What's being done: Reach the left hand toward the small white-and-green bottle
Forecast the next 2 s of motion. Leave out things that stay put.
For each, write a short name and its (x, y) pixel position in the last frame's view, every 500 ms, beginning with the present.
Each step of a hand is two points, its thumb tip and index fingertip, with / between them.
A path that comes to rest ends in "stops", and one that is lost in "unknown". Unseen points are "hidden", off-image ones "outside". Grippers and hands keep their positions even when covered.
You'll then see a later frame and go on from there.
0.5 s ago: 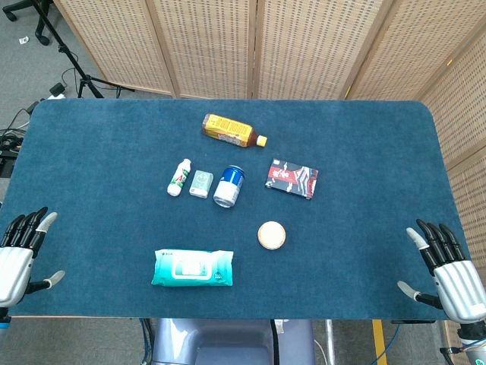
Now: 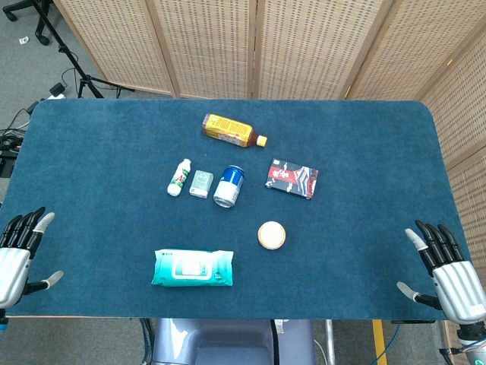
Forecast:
left robot hand: (62, 272)/(54, 214) (62, 254)/(55, 206) (93, 217)/(101, 182) (151, 206)/(161, 179) (175, 203)/(185, 177)
right robot hand: (398, 283)/(406, 230) (400, 281)/(410, 227) (402, 281)/(414, 227) (403, 276)/(415, 221) (404, 275)/(416, 220)

